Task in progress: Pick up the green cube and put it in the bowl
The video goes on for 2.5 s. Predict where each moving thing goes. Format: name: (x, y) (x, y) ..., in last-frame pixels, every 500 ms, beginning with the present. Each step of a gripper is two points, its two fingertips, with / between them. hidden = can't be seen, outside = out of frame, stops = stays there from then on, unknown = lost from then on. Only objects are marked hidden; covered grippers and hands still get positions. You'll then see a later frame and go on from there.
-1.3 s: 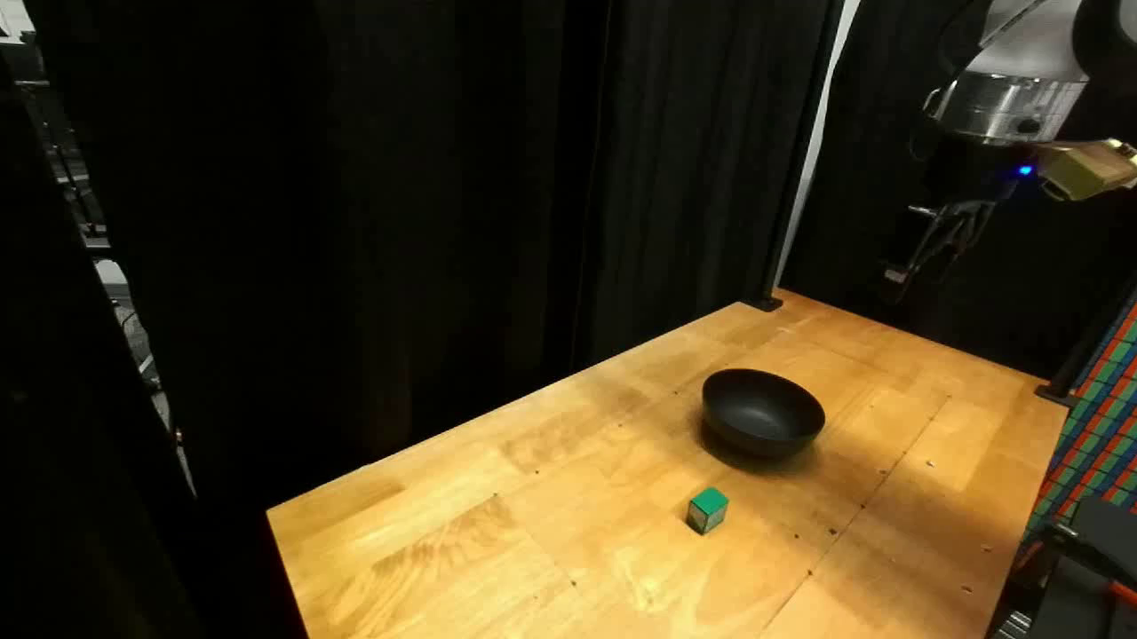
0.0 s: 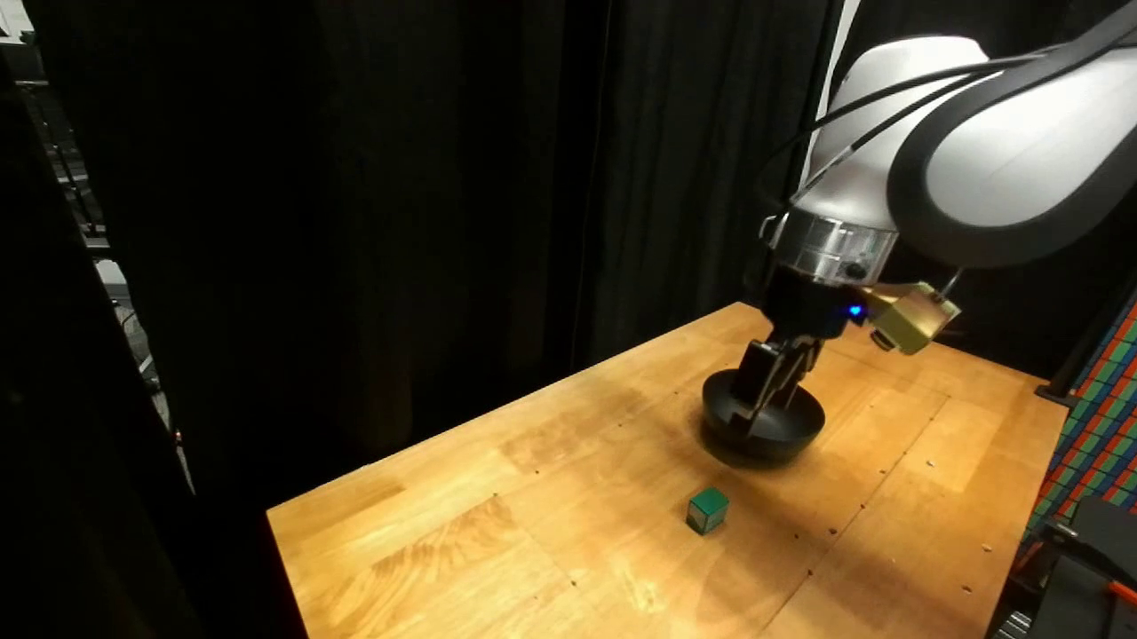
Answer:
green cube: (707, 509) (707, 509) (707, 509) (711, 474) (715, 432) (718, 399)
gripper: (775, 405)/(741, 432) (727, 480)/(695, 517) (732, 495)/(706, 540) (716, 500)/(698, 530) (708, 466)/(692, 486) (743, 378)/(725, 397)

